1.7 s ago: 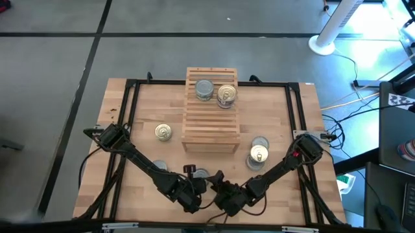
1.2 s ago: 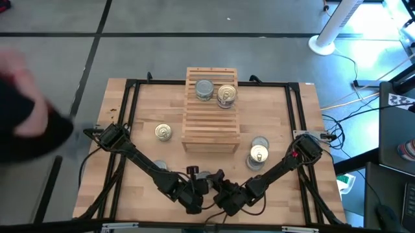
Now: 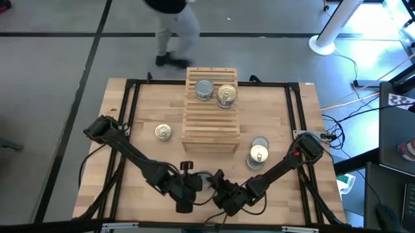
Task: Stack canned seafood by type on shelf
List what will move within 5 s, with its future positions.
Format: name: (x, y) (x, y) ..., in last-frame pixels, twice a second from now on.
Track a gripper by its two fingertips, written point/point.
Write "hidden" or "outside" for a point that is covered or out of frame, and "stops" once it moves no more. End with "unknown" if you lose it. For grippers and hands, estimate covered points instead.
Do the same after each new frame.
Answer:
silver can: (204, 181) (199, 173) (202, 138) (202, 123) (203, 121) (204, 117) (204, 110) (205, 109) (205, 110) stops
robot's left gripper: (198, 185)/(197, 190) (193, 177)/(193, 178) (196, 165)/(196, 165) (197, 144)/(197, 144) (199, 131)/(199, 131) (199, 134)/(199, 134) (201, 121)/(201, 121) (201, 118)/(202, 118) (201, 117)/(202, 117) (202, 118)/(202, 118) (203, 122)/(203, 122)
robot's right gripper: (208, 183)/(206, 179) (205, 175)/(204, 171) (208, 143)/(207, 139) (207, 125)/(206, 120) (206, 125)/(205, 120) (209, 121)/(208, 117) (208, 114)/(207, 109) (208, 114)/(207, 109) (207, 116)/(206, 110) stops

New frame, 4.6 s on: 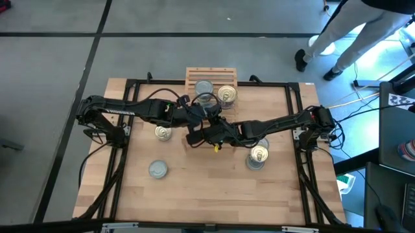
robot's left gripper: (202, 119)/(202, 119) (203, 122)/(203, 122) (202, 122)/(202, 122) (200, 123)/(200, 123) (195, 128)/(195, 129) (176, 158)/(176, 159) (164, 179)/(164, 179) (160, 179)/(160, 180) (157, 177)/(158, 183) stops
robot's right gripper: (207, 117)/(205, 109) (207, 119)/(203, 111) (209, 123)/(205, 114) (208, 124)/(203, 115) (210, 125)/(206, 114) (212, 147)/(209, 135) (212, 173)/(207, 162) (205, 180)/(199, 171) (201, 181)/(196, 171) (199, 183)/(194, 173) (199, 184)/(194, 174)

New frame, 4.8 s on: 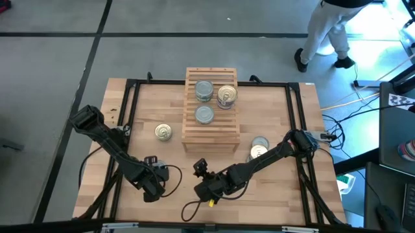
silver can: (158, 169) (158, 168) (158, 167) (159, 165) (159, 164) (165, 168) (175, 173) (181, 172) stops
robot's left gripper: (157, 177)/(158, 182) (157, 175)/(158, 177) (157, 175)/(158, 178) (158, 173)/(158, 175) (158, 172)/(158, 172) (164, 179)/(164, 179) (175, 183)/(175, 183) (180, 181)/(180, 181) (182, 182)/(182, 182) stops
robot's right gripper: (199, 183)/(194, 174) (199, 183)/(194, 174) (199, 183)/(194, 174) (199, 183)/(194, 174) (199, 183)/(194, 174) (197, 184)/(192, 174) (192, 188)/(186, 178) (190, 184)/(186, 176) (188, 183)/(184, 175) (189, 180)/(186, 172) (188, 177)/(185, 170)

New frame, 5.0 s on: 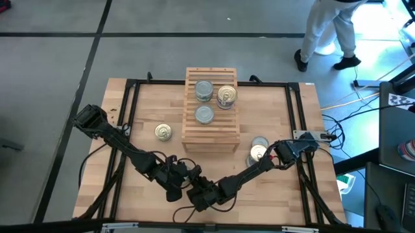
silver can: (183, 172) (184, 173) (184, 173) (193, 151) (203, 130) (208, 115) (206, 113) stops
robot's left gripper: (184, 181)/(184, 181) (184, 181)/(185, 182) (182, 183)/(182, 185) (182, 174)/(182, 177) (191, 160)/(191, 164) (199, 133)/(199, 136) (203, 126)/(203, 129) (205, 122)/(205, 124) (204, 120)/(204, 123) (203, 119)/(204, 122) (203, 124)/(204, 127)
robot's right gripper: (188, 177)/(185, 170) (188, 177)/(186, 173) (190, 176)/(188, 172) (194, 173)/(192, 168) (211, 142)/(211, 137) (214, 119)/(213, 114) (210, 118)/(209, 112) (210, 118)/(209, 113) (210, 118)/(209, 113) (210, 121)/(207, 111) (212, 124)/(208, 115)

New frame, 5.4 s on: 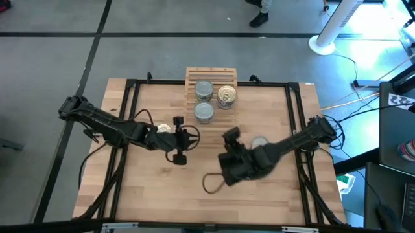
gold pull-tab can: (163, 133) (163, 133) (163, 133) (163, 133) (163, 133) (163, 133) (163, 133) (164, 132) (164, 133) (166, 141) (167, 148)
robot's left gripper: (198, 137)/(199, 140) (180, 141)/(180, 144) (185, 144)/(185, 147) (180, 143)/(181, 145) (160, 137)/(162, 142) (160, 138)/(160, 145) (161, 139)/(161, 143) (162, 138)/(162, 142) (162, 140)/(162, 140) (164, 144)/(164, 144) (168, 155)/(168, 156)
robot's right gripper: (225, 145)/(223, 135) (244, 170)/(243, 159) (248, 175)/(248, 164) (249, 171)/(250, 161) (248, 172)/(249, 162) (247, 173)/(248, 163) (245, 175)/(246, 165) (244, 177)/(244, 167) (242, 181)/(241, 171) (243, 179)/(243, 169) (235, 181)/(233, 171)

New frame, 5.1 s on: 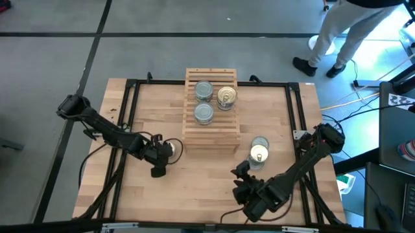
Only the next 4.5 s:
gold pull-tab can: (167, 150) (170, 160) (178, 170) (182, 178) (184, 181) (187, 183) (186, 184) (187, 184) (187, 184) (185, 178)
robot's left gripper: (168, 157)/(168, 157) (169, 169)/(169, 169) (178, 181)/(178, 181) (181, 189)/(181, 189) (185, 194)/(185, 194) (185, 193)/(183, 198) (180, 186)/(178, 192) (180, 190)/(178, 196) (181, 188)/(179, 192) (179, 186)/(179, 186)
robot's right gripper: (234, 180)/(231, 171) (215, 186)/(212, 176) (204, 192)/(199, 183) (195, 192)/(191, 185) stops

